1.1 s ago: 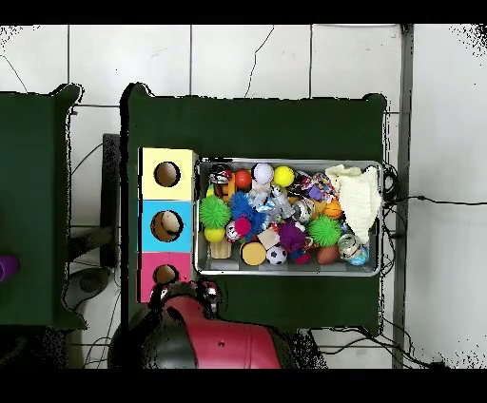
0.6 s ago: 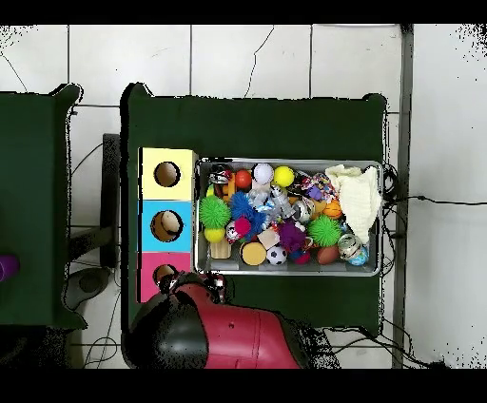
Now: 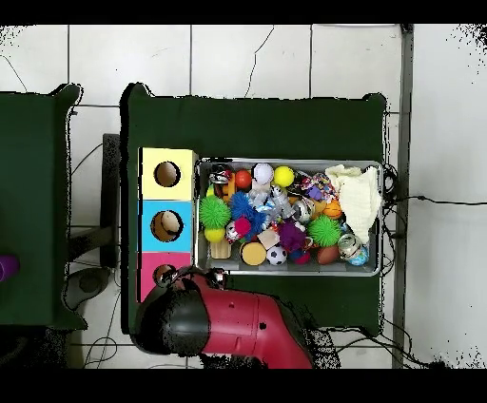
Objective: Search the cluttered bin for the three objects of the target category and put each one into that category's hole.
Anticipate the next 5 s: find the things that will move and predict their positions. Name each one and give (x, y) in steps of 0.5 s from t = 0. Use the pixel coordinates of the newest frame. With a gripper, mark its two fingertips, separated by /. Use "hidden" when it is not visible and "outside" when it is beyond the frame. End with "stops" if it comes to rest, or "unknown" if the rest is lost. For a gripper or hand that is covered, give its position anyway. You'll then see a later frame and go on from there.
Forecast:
gripper: (193, 269)/(212, 268) (205, 261)/(223, 261) (223, 252)/(241, 253) (246, 243)/(263, 243) (271, 230)/(288, 231) (302, 216)/(318, 217) (314, 202)/(330, 202) (312, 192)/(328, 192) (310, 195)/(326, 194) (317, 200)/(332, 199) (327, 204)/(342, 204)

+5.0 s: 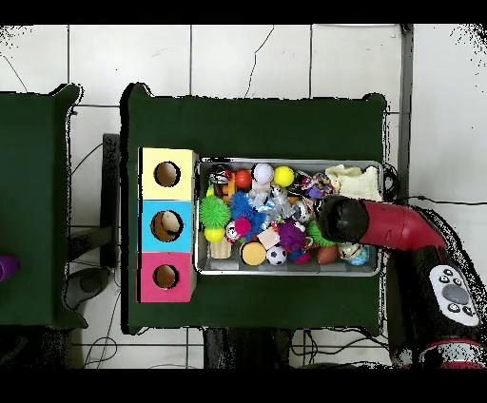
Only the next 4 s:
gripper: (327, 204)/(342, 204) (333, 203)/(348, 203) (335, 202)/(350, 202) (337, 198)/(352, 198) (336, 193)/(351, 194) (335, 193)/(350, 194) (332, 191)/(347, 193) (330, 191)/(344, 193) (328, 192)/(342, 194)

